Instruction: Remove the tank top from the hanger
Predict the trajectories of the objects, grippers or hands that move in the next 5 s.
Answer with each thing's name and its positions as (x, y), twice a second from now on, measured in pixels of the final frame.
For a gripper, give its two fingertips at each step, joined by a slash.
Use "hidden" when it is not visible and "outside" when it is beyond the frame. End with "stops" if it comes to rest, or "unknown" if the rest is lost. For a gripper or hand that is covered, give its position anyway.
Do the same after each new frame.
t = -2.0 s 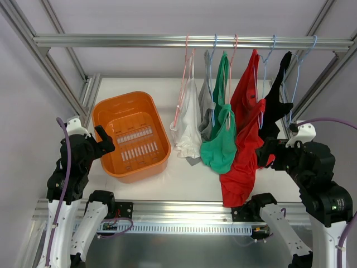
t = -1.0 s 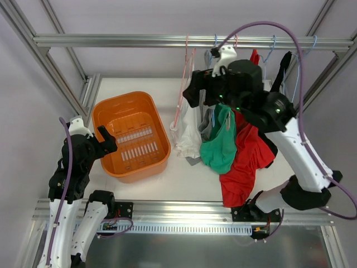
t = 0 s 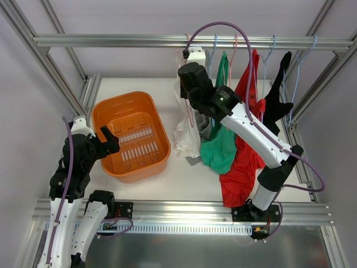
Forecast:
white tank top: (187, 119) (189, 118) (191, 122) (207, 149) (223, 168) (225, 170) (225, 170) (225, 170) (216, 164) (221, 177) (213, 179)
pink wire hanger: (186, 82) (194, 77) (201, 89) (234, 127) (257, 145) (261, 149) (258, 149) (256, 149) (259, 166) (245, 145) (224, 110)
robot's left gripper: (97, 144)/(117, 137) (97, 143)/(118, 137) (106, 141)/(126, 138) (145, 119)/(160, 127) (201, 106)/(214, 121) (215, 111)/(222, 120) (218, 116)/(223, 121) (218, 120)/(219, 121) (193, 105)/(193, 106) (199, 131)/(199, 131) (191, 152)/(191, 152)
robot's right gripper: (187, 84)/(187, 83) (194, 78)/(195, 78) (202, 88)/(202, 88) (238, 129)/(238, 129) (267, 155)/(267, 155) (270, 156)/(271, 156) (266, 156)/(266, 155) (265, 155)/(266, 155) (267, 175)/(267, 175) (259, 160)/(259, 160) (219, 122)/(220, 122)

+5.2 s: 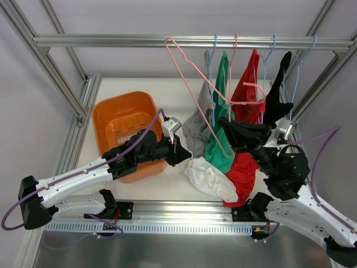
white tank top: (210, 179) (205, 180) (205, 180) (205, 180) (205, 180) (205, 180) (205, 180) (208, 181) (209, 182) (200, 173) (179, 152)
pink wire hanger: (214, 93) (224, 99) (202, 95) (189, 77) (186, 80) (183, 81) stops
robot's left gripper: (191, 154)/(192, 154) (173, 131)/(188, 146) (159, 134)/(174, 150) (154, 137)/(168, 153) (155, 138)/(170, 154) (170, 146)/(183, 162) (192, 164)/(206, 179) (200, 170)/(215, 183) (204, 179)/(205, 180) (198, 166)/(199, 166) (171, 137)/(172, 137)
robot's right gripper: (221, 118)/(221, 117) (225, 120)/(226, 120) (204, 93)/(204, 93) (190, 77)/(190, 77) (185, 83)/(190, 82) (194, 91)/(218, 86) (242, 132)/(263, 123) (248, 143)/(267, 132) (242, 146)/(260, 134) (242, 145)/(261, 133) (251, 137)/(273, 128)

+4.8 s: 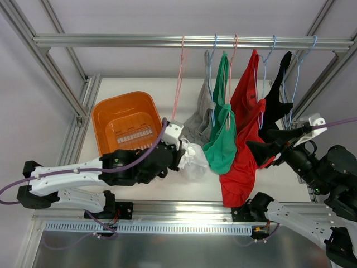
white tank top: (190, 161) (158, 134) (139, 124) (138, 139) (138, 142) stops
grey tank top: (199, 123) (199, 123) (199, 123) (199, 123) (199, 123) (199, 122) (199, 121) (201, 121) (206, 135) (213, 154) (215, 158)
blue wire hanger: (211, 80) (211, 80) (211, 80) (211, 80) (211, 80) (211, 80) (211, 79) (216, 83) (228, 121) (248, 145) (253, 152)
robot's left gripper: (184, 150)/(185, 150) (151, 117)/(152, 117) (118, 99)/(118, 99) (119, 122)/(141, 117) (113, 127)/(135, 124) (114, 131)/(136, 130) (115, 132)/(137, 132) (124, 128)/(144, 131) (168, 117)/(182, 132) (207, 109)/(221, 122) (213, 111)/(215, 112)
robot's right gripper: (247, 140)/(268, 130) (246, 134)/(268, 126) (245, 131)/(267, 122) (223, 109)/(248, 101) (204, 86)/(220, 82) (211, 84)/(211, 84) (211, 82)/(211, 82) (215, 87)/(215, 87) (239, 134)/(239, 134) (262, 166)/(262, 166) (264, 167)/(264, 167)

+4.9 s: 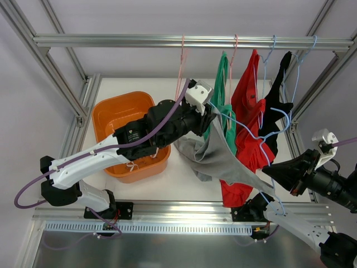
grey tank top: (215, 158) (214, 156) (213, 170) (207, 177) (204, 179) stops
blue wire hanger: (253, 151) (248, 158) (243, 150) (244, 112) (241, 96) (224, 103) (207, 78) (199, 80) (196, 80) stops
robot's left gripper: (212, 110)/(216, 113) (202, 105)/(202, 105) (193, 123)/(193, 123) (200, 181)/(200, 181) (188, 174)/(195, 184) (179, 170)/(190, 186) (176, 170)/(188, 185) (176, 169)/(188, 184) (177, 168)/(192, 182) (192, 167)/(207, 180) (204, 174)/(206, 176)
robot's right gripper: (264, 167)/(264, 167) (258, 171)/(258, 171) (270, 185)/(270, 185) (238, 131)/(238, 131) (247, 123)/(247, 123) (229, 117)/(229, 117) (207, 81)/(207, 81) (198, 84)/(198, 84) (198, 94)/(221, 90) (236, 129)/(256, 120) (232, 144)/(250, 133)

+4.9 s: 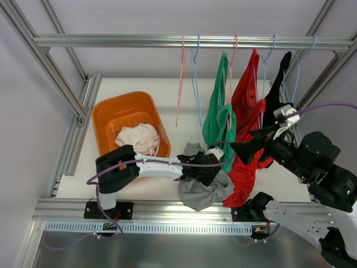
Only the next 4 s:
pink wire hanger: (181, 80) (183, 80) (180, 80) (173, 73) (179, 76) (181, 78) (184, 80) (179, 80) (179, 80)
grey tank top: (204, 179) (191, 188) (180, 161) (147, 130) (136, 136) (132, 143) (131, 146) stops
robot's left gripper: (200, 172)/(209, 179) (193, 181)/(194, 182) (174, 155)/(175, 155) (138, 124)/(140, 124) (123, 123)/(125, 123) (117, 131)/(134, 127) (96, 126)/(119, 118) (79, 149)/(103, 142) (85, 153)/(109, 151)
robot's right gripper: (231, 143)/(250, 131) (233, 145)/(251, 133) (232, 143)/(250, 131) (231, 140)/(249, 128) (226, 139)/(244, 126) (225, 133)/(245, 123) (242, 131)/(267, 126) (270, 145)/(297, 143) (270, 151)/(297, 149)

